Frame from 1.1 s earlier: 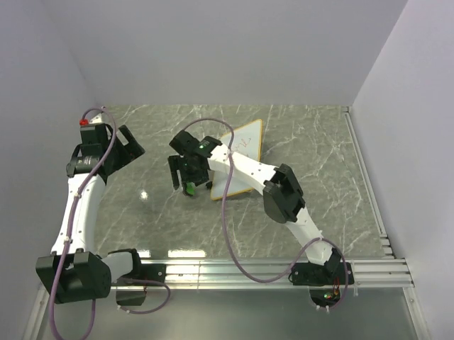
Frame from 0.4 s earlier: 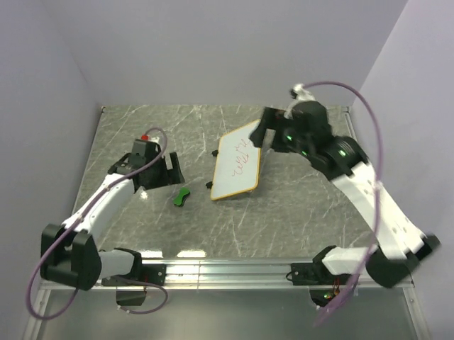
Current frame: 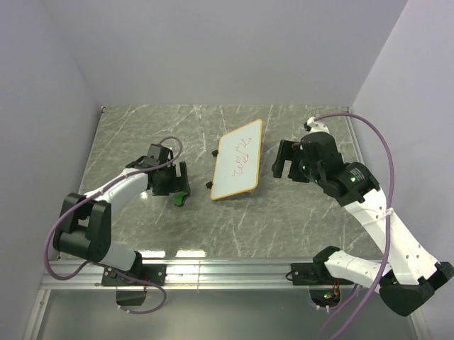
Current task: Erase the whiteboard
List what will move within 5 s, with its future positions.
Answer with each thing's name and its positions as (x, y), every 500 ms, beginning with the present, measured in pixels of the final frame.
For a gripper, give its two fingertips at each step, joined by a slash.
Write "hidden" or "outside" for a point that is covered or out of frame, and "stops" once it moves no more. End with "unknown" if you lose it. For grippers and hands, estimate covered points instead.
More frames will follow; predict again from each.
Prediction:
green eraser: (182, 197) (183, 196) (186, 190) (228, 145) (244, 150) (243, 153) (223, 159) (247, 157) (241, 164) (237, 169) (252, 167)
robot's left gripper: (169, 194)/(190, 190) (182, 196)/(191, 195) (187, 190)/(188, 190) (229, 138)/(230, 138) (249, 150)/(249, 150) (243, 153)/(243, 153) (225, 159)/(225, 159) (251, 157)/(251, 157) (236, 166)/(237, 166) (239, 167)/(239, 167) (252, 169)/(252, 169)
robot's right gripper: (274, 166)/(301, 170) (284, 170)/(312, 174) (261, 160)/(285, 164) (254, 152)/(266, 155) (254, 153)/(256, 153) (255, 153)/(257, 154) (254, 150)/(256, 151) stops

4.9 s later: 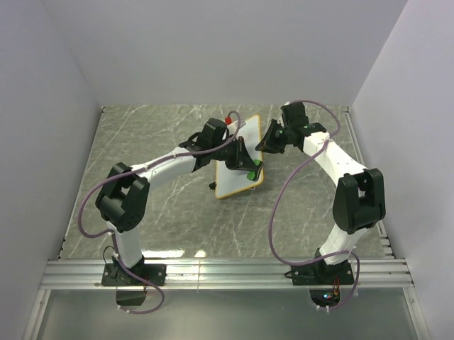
green eraser: (255, 170) (243, 155) (234, 140) (249, 139) (226, 150) (229, 145) (243, 139) (195, 139) (161, 171) (152, 184) (150, 187)
yellow-framed whiteboard: (240, 157) (238, 159) (236, 160) (235, 159) (233, 159) stops
robot's left gripper: (256, 169)/(256, 169) (228, 150)/(228, 150) (236, 140)/(236, 140) (254, 137)/(255, 137) (219, 154)/(220, 154) (232, 144)/(232, 143) (244, 138)/(244, 138) (194, 137)/(194, 137) (157, 168)/(158, 168) (141, 191)/(161, 181) (144, 151)/(167, 142)
robot's right gripper: (256, 149)/(258, 149) (254, 151)/(255, 152) (254, 152)/(255, 153) (252, 153)/(253, 154) (251, 152)/(252, 153) (249, 150)/(250, 151) (250, 151)/(251, 152) (248, 150)/(249, 151) (236, 154)/(256, 162) (254, 150)/(276, 156) (265, 155)/(286, 159)

